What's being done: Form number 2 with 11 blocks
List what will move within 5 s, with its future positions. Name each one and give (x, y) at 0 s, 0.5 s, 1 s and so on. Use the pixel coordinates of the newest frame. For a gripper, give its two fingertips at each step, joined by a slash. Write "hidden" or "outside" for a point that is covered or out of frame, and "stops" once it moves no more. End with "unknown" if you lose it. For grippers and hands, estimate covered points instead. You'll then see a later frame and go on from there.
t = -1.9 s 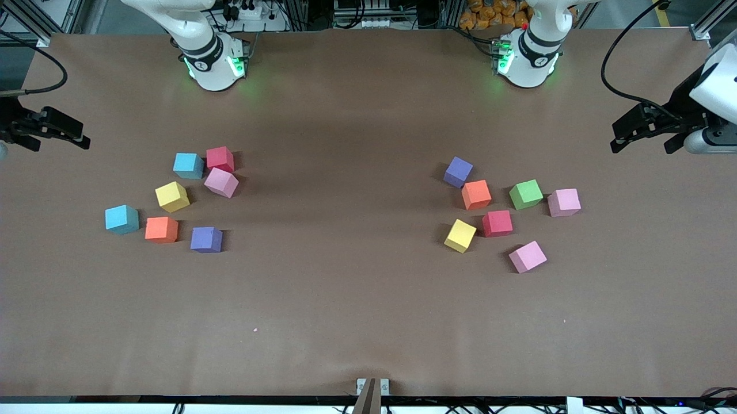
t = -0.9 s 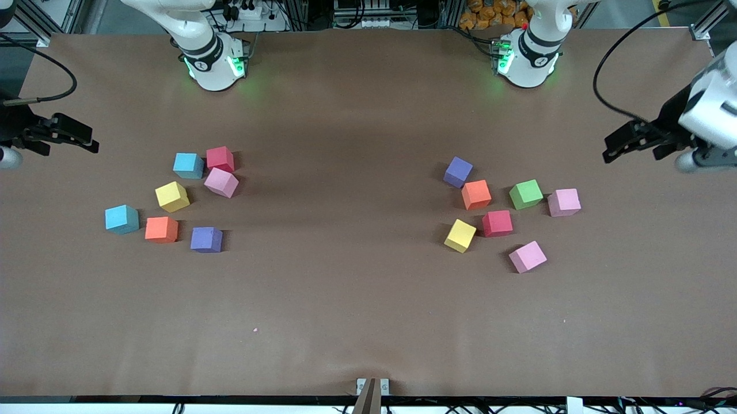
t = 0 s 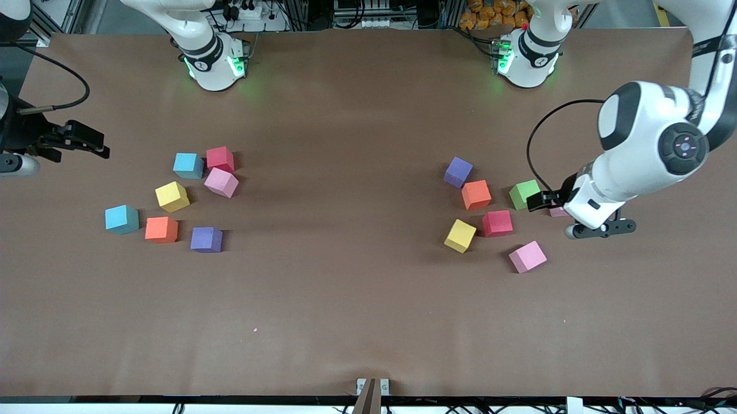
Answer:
red block: (497, 223) (497, 223) (497, 223) (497, 223) (497, 223) (497, 223) (492, 228) (460, 213) (413, 172) (379, 154) (362, 158)
robot's left gripper: (531, 209)/(566, 205) (500, 218)/(532, 214) (491, 224)/(521, 220) (489, 224)/(519, 220) (487, 223)/(516, 219) (483, 225)/(511, 220) (485, 229)/(504, 226) (451, 211)/(472, 208) (395, 171)/(416, 168) (357, 150)/(376, 147) (348, 160)/(366, 157)
robot's right gripper: (63, 158)/(107, 154) (62, 163)/(106, 159) (59, 166)/(104, 163) (77, 177)/(119, 174) (98, 192)/(137, 190) (120, 206)/(157, 203) (155, 225)/(188, 221) (178, 240)/(210, 235) (182, 241)/(212, 236) (185, 244)/(215, 240) (189, 246)/(218, 242)

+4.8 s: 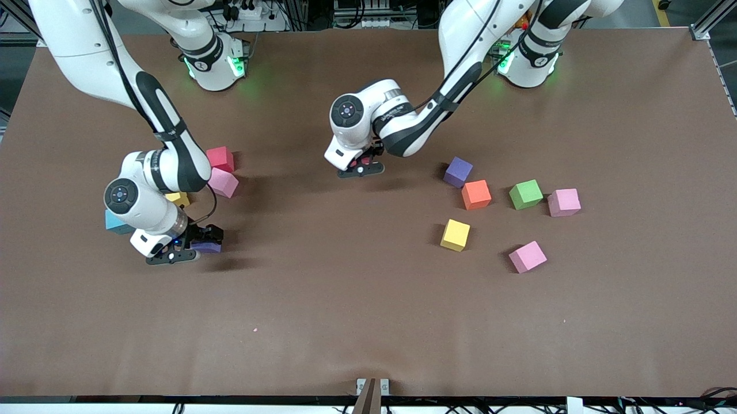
red block: (364, 159) (357, 156) (350, 153) stops
purple block: (206, 239) (203, 238) (199, 236) (199, 233) (207, 224) (230, 204) (266, 180) (298, 168) (305, 165) (313, 163) (317, 159)
robot's left gripper: (352, 160)/(370, 157) (341, 156)/(359, 155) (336, 150)/(354, 150) (328, 151)/(356, 151) (356, 191)/(387, 185) (421, 239)/(451, 228) (433, 241)/(464, 236) (439, 237)/(471, 240) (444, 234)/(475, 239) stops
robot's right gripper: (188, 246)/(218, 242) (192, 246)/(220, 242) (199, 247)/(217, 245) (186, 238)/(206, 234) (194, 233)/(214, 226) (222, 211)/(236, 197) (267, 192)/(274, 174) (298, 177)/(300, 160) (316, 173)/(315, 156) (319, 171)/(318, 155) (323, 167)/(321, 151)

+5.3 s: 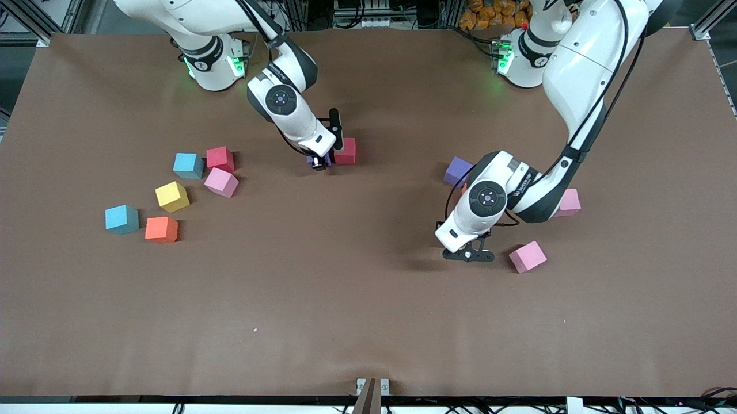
yellow block: hidden (450, 238) (447, 239) (440, 229) (433, 219) (426, 206) (420, 192) (419, 189) (417, 185) (409, 178) (398, 169)
robot's left gripper: (448, 236)/(467, 237) (442, 240)/(460, 234) (442, 244)/(456, 231) (445, 246)/(452, 229) (438, 234)/(441, 217) (424, 212)/(427, 194) (421, 201)/(421, 183) (420, 199)/(419, 181) (418, 193)/(416, 175) (415, 186)/(412, 169) (403, 177)/(399, 161)
robot's right gripper: (324, 165)/(322, 150) (327, 161)/(326, 145) (327, 160)/(326, 145) (327, 161)/(327, 145) (327, 161)/(327, 145) (327, 161)/(328, 145) (328, 161)/(329, 142) (327, 163)/(328, 137) (323, 159)/(323, 133) (294, 164)/(297, 136) (242, 182)/(251, 153)

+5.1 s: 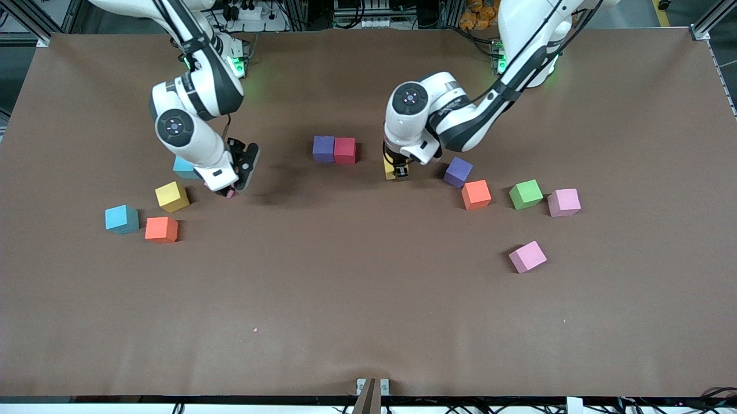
yellow block: (395, 167) (386, 163) (376, 159) (369, 155) stops
pink block: (221, 182) (221, 182) (221, 182) (221, 182) (221, 183) (219, 189) (213, 197) (208, 205) (206, 208) (206, 209) (214, 211)
robot's left gripper: (397, 174)/(394, 158) (381, 162)/(380, 147) (373, 162)/(372, 146) (369, 162)/(369, 147) (367, 159)/(366, 144) (365, 159)/(365, 144) (364, 163)/(364, 142) (363, 165)/(364, 139) (379, 173)/(378, 147) (425, 200)/(419, 172) (491, 235)/(482, 205)
robot's right gripper: (231, 188)/(242, 160) (210, 197)/(223, 170) (214, 199)/(225, 172) (212, 198)/(224, 173) (216, 199)/(227, 176) (218, 197)/(225, 181) (210, 210)/(219, 194) (202, 216)/(212, 200) (200, 217)/(209, 201) (198, 218)/(207, 202) (205, 220)/(215, 203)

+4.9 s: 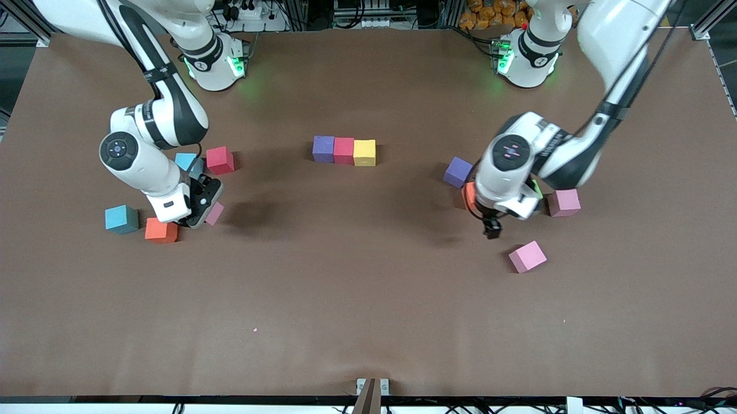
pink block: (208, 210) (257, 212) (305, 214) (342, 201) (356, 192) hidden (365, 176) stops
pink block: (527, 256) (527, 256) (527, 256) (527, 256) (527, 256) (527, 256) (527, 256) (530, 258) (532, 261) (530, 264) (513, 262)
robot's left gripper: (485, 231)/(476, 202) (522, 249)/(518, 217) (533, 250)/(541, 220) (524, 260)/(541, 235) (518, 263)/(542, 245) (520, 261)/(545, 246) (518, 259)/(543, 245) (520, 261)/(541, 250) (526, 267)/(544, 256) (520, 267)/(538, 257) (514, 267)/(533, 258)
robot's right gripper: (202, 220)/(213, 203) (240, 221)/(254, 207) (289, 220)/(307, 210) (331, 209)/(350, 206) (347, 189)/(365, 188) (348, 188)/(366, 188) (351, 185)/(369, 185) (356, 180)/(373, 179) (357, 176)/(374, 176) (356, 176)/(374, 175) (349, 174)/(378, 173)

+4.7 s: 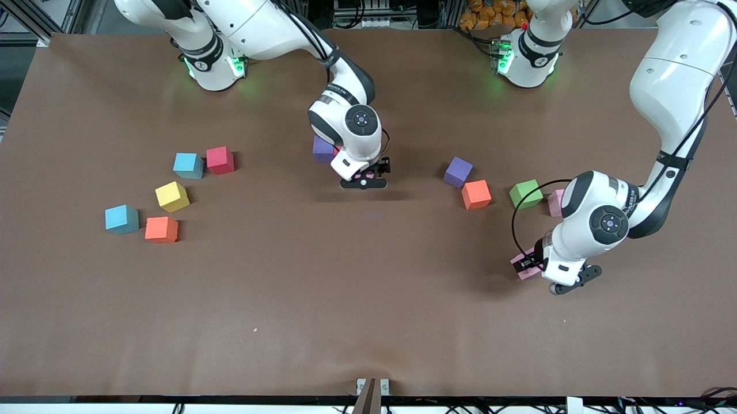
pink block: (529, 265) (498, 260) (443, 242) (407, 222) (387, 214) (378, 206) (373, 201) (369, 197) stops
robot's left gripper: (520, 268)/(538, 258) (490, 262)/(511, 255) (432, 245)/(454, 243) (388, 220)/(411, 223) (369, 217)/(390, 218) (361, 207)/(382, 208) (360, 201)/(381, 201) (356, 195)/(377, 196) (354, 192)/(375, 193) (352, 195)/(381, 196) (382, 217)/(414, 212)
robot's right gripper: (351, 174)/(378, 174) (349, 174)/(379, 174) (321, 179)/(354, 181) (248, 202)/(283, 194) (180, 215)/(212, 200) (145, 216)/(173, 198) (136, 230)/(167, 221) (138, 234)/(169, 229) (142, 230)/(171, 228) (149, 231)/(177, 230) (155, 235)/(173, 234)

